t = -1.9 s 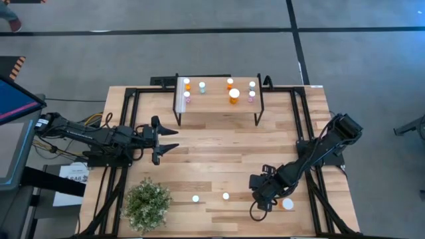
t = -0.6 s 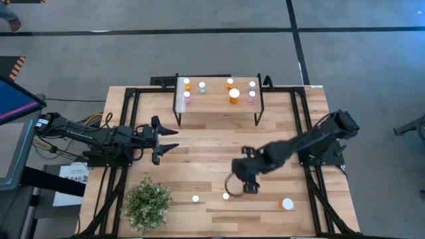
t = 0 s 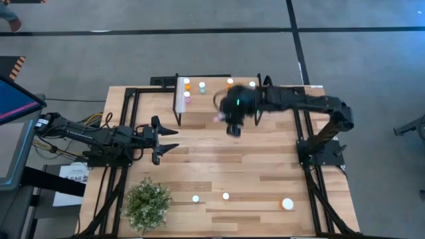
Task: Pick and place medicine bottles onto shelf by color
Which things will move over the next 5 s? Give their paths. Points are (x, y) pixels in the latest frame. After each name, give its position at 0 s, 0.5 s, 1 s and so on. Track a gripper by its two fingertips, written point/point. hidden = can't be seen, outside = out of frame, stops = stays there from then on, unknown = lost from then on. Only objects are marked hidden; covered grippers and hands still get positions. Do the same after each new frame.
small pink bottle: (218, 118) (217, 101) (217, 84) hidden hidden hidden hidden (221, 88) stops
robot's right gripper: (221, 121)/(222, 114) (220, 89)/(222, 83) (217, 84)/(219, 79) (219, 87)/(221, 82) (220, 89)/(222, 83) (220, 89)/(222, 83) (224, 87)/(227, 81) (229, 108)/(230, 99) (229, 137)/(228, 127) (243, 159)/(242, 150) (267, 176)/(268, 168)

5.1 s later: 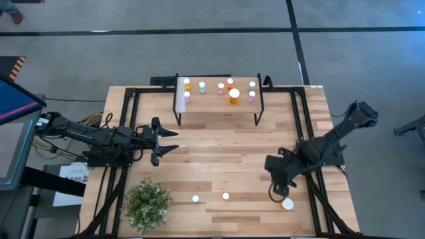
large orange bottle: (286, 204) (286, 204) (286, 204) (285, 204) (285, 204) hidden hidden hidden (212, 105) (212, 103) (211, 100)
robot's right gripper: (271, 181)/(272, 173) (287, 201)/(291, 190) (288, 209)/(294, 194) (286, 211)/(292, 194) (284, 208)/(290, 193) (281, 202)/(284, 193) (255, 180)/(257, 170) (230, 133)/(231, 123) (210, 107)/(212, 97) (209, 102)/(211, 93) (210, 101)/(211, 92)

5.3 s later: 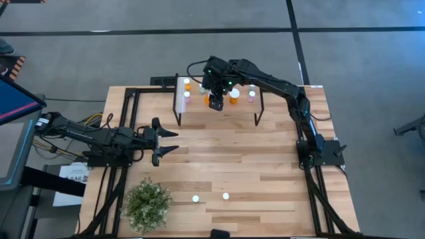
robot's left gripper: (178, 135)/(179, 146) (178, 135)/(179, 146) (178, 135)/(179, 146) (178, 135)/(179, 146) (179, 137)/(179, 148) (179, 137)/(179, 148) (179, 137)/(179, 148) (180, 138)/(180, 149) (183, 139)/(183, 150) (186, 142)/(186, 153) (194, 150)/(193, 161)
robot's right gripper: (210, 101)/(212, 92) (213, 101)/(215, 92) (212, 101)/(215, 91) (221, 98)/(224, 88) (227, 129)/(228, 117) (238, 169)/(236, 157) (231, 196)/(229, 183) (226, 199)/(224, 187) (226, 201)/(224, 189) (234, 195)/(231, 183) (237, 190)/(230, 182)

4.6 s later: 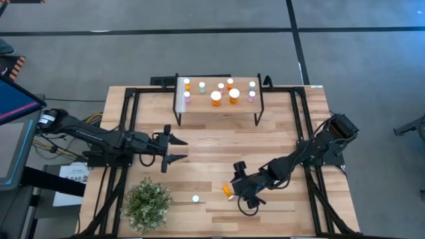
small orange bottle: (228, 192) (227, 192) (226, 193) hidden hidden hidden hidden (216, 179) (211, 163) (205, 158) (203, 155)
robot's left gripper: (188, 144)/(187, 155) (194, 150)/(193, 161) (193, 153)/(192, 164) (193, 153)/(192, 164) (193, 153)/(192, 164) (193, 153)/(192, 164) (193, 153)/(192, 164) (194, 154)/(192, 165) (198, 152)/(196, 163) (199, 149)/(197, 163) (202, 149)/(200, 164)
robot's right gripper: (234, 194)/(231, 182) (237, 190)/(229, 182) (232, 189)/(223, 186) (230, 189)/(221, 186) (226, 191)/(222, 190) (226, 193)/(221, 190) (223, 190)/(220, 187) (220, 178)/(218, 174) (211, 163)/(210, 158) (207, 162)/(206, 156) (205, 157)/(205, 152)

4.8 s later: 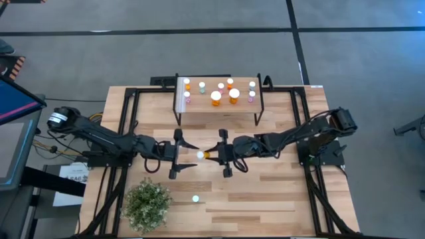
small orange bottle: (203, 155) (203, 155) (203, 155) (204, 155) (206, 154) (203, 132) (201, 112) (200, 100) stops
robot's left gripper: (199, 149)/(198, 164) (202, 148)/(202, 162) (202, 149)/(202, 157) (202, 152)/(202, 158) (205, 151)/(205, 157) (207, 130)/(207, 136) (200, 102)/(202, 106) (201, 96)/(204, 99) (200, 95)/(204, 99) (197, 93)/(203, 99) (191, 111)/(195, 121)
robot's right gripper: (206, 159)/(205, 153) (205, 157)/(205, 152) (205, 157)/(205, 152) (205, 158)/(205, 152) (206, 158)/(206, 147) (223, 150)/(224, 137) (223, 155)/(225, 142) (222, 153)/(223, 140) (222, 153)/(223, 140) (222, 153)/(223, 140) (224, 163)/(223, 150)

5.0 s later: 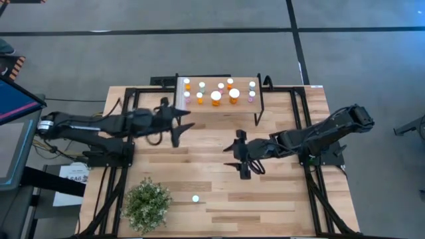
robot's left gripper: (191, 111)/(195, 121) (178, 129)/(180, 140) (176, 132)/(177, 143) (176, 132)/(177, 143) (176, 133)/(176, 144) (175, 136)/(175, 147) (168, 134)/(168, 145) stops
robot's right gripper: (224, 163)/(223, 150) (212, 187)/(210, 174) (201, 200)/(199, 187) (198, 204)/(196, 192) (199, 207)/(195, 189) (198, 207)/(194, 189) (198, 207)/(194, 189) (193, 209)/(190, 191) (195, 210)/(191, 194) (194, 207)/(192, 196) (194, 205)/(192, 197)

